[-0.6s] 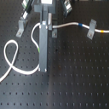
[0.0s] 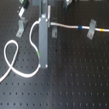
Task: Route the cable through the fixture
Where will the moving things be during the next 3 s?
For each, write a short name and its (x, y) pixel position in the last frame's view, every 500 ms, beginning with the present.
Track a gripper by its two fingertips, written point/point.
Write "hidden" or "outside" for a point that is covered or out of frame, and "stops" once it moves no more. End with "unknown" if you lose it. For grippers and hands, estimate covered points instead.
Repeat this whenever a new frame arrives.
robot gripper: (49, 26)/(49, 23) (49, 21)/(49, 18) (49, 17)/(49, 14) (49, 17)/(49, 14) (49, 18)/(49, 16) (49, 22)/(49, 19) (48, 24)/(48, 21)

